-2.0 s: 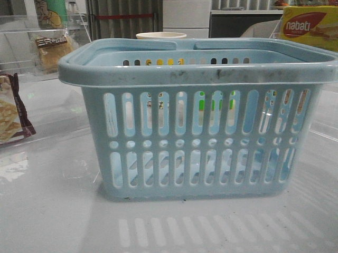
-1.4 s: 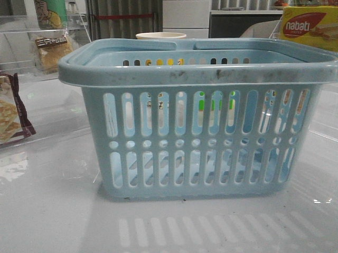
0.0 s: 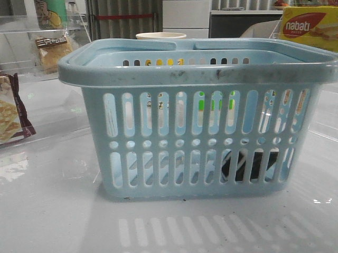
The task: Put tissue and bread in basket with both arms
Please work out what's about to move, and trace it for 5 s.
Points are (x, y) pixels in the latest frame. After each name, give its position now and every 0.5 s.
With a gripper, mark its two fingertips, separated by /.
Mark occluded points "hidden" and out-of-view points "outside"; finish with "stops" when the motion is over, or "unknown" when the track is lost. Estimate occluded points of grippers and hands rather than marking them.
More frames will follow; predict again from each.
packaged bread: (53, 53) (53, 53) (53, 53) (53, 53) (53, 53) (54, 52) hidden hidden hidden (175, 47) (180, 107)
left gripper: outside outside outside (13, 29)/(59, 33) (23, 44)/(65, 47) (35, 51)/(63, 53) outside outside outside (161, 47)/(174, 53) (163, 60)/(186, 64)

